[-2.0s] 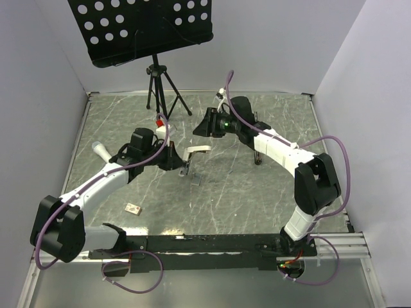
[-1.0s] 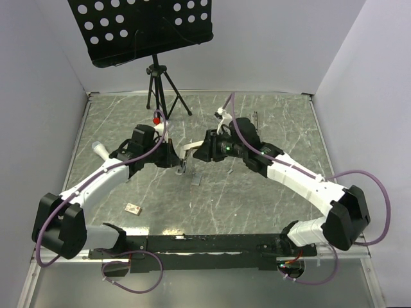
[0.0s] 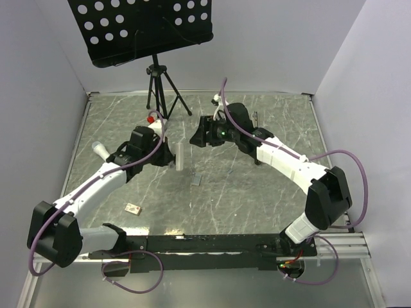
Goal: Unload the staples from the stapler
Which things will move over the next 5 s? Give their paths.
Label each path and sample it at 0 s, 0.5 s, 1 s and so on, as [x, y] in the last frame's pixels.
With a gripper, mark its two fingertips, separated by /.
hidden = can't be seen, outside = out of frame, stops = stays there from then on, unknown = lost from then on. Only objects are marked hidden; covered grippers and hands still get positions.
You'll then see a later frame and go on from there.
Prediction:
white stapler: [179, 157] [174, 152] [174, 148] [177, 147] [181, 149] [183, 148] [182, 147] [189, 148] hidden hidden [196, 156]
robot's left gripper: [173, 157]/[173, 157] [170, 155]/[170, 155] [172, 152]/[172, 152] [173, 152]/[173, 152] [170, 156]/[170, 156] [173, 159]/[173, 159] [167, 157]/[167, 157] [169, 157]/[170, 157] [171, 157]/[171, 157] [173, 159]/[173, 159] [183, 165]/[183, 165]
robot's right gripper: [191, 141]/[202, 139] [183, 159]/[193, 157] [177, 163]/[186, 162] [178, 161]/[182, 161] [193, 148]/[196, 148] [196, 140]/[198, 140] [192, 141]/[194, 141] [192, 144]/[192, 144] [193, 144]/[193, 144] [195, 144]/[196, 145] [200, 134]/[203, 133]

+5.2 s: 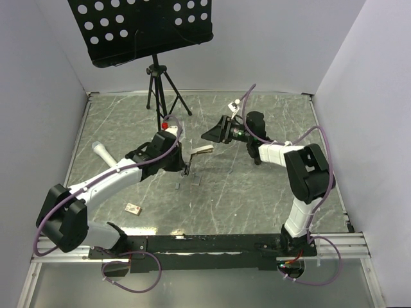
white stapler: [196, 156] [192, 149] [188, 143] [184, 144] [194, 143] [227, 140] [271, 144] [280, 151] stops
robot's left gripper: [184, 165]/[184, 165] [181, 162]/[181, 162] [180, 154]/[180, 154] [179, 155]/[179, 155] [174, 156]/[188, 154] [171, 142]/[191, 146] [158, 146]/[180, 150] [155, 145]/[177, 148] [154, 144]/[176, 148] [137, 141]/[161, 141] [130, 139]/[155, 138]
robot's right gripper: [202, 135]/[207, 136] [206, 126]/[215, 126] [186, 144]/[196, 144] [178, 145]/[183, 146] [182, 146]/[186, 146] [228, 136]/[232, 137] [273, 143]/[278, 145] [277, 154]/[282, 155] [275, 150]/[286, 155] [254, 144]/[265, 148] [226, 161]/[236, 165]

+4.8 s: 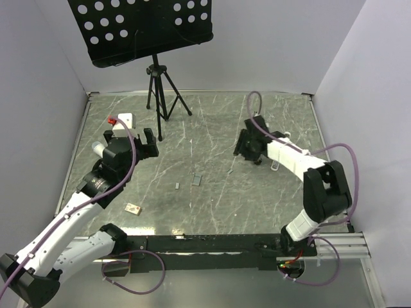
small grey staple strip: [230, 171] [230, 171] [230, 171] [230, 171] [230, 171] [228, 173] [225, 178] [223, 180] [223, 180] hidden hidden
robot's right gripper: [234, 154]/[245, 158] [222, 158]/[233, 161] [221, 164]/[232, 161] [224, 168]/[233, 165] [226, 170]/[233, 167] [226, 172]/[232, 170] [220, 180]/[225, 178] [219, 177]/[228, 171] [218, 181]/[226, 173] [216, 185]/[223, 177] [217, 185]/[223, 178]

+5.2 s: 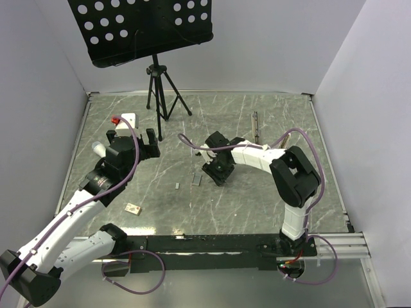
robot's left gripper: [131, 140]/[156, 139] [131, 140]/[156, 139] [129, 140]/[154, 139] [114, 140]/[140, 135] [106, 140]/[132, 134] stops
robot's right gripper: [217, 185]/[223, 179] [220, 184]/[223, 181] [221, 183]/[223, 181] [207, 170]/[209, 168] [194, 175]/[196, 172] [194, 177]/[195, 173] [194, 182]/[195, 178] [196, 181]/[197, 178] stops

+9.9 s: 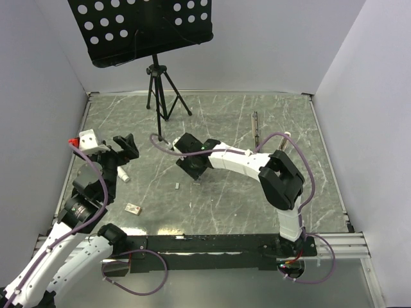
robot's right gripper: [194, 176]/[200, 169] [179, 174]/[187, 172] [174, 183]/[182, 181] [174, 184]/[181, 182] [175, 185]/[179, 184] [175, 186]/[177, 185] [184, 177]/[185, 176] [189, 175]/[190, 174] [191, 178]/[192, 176] [193, 178]/[193, 176] [195, 180]/[195, 178]

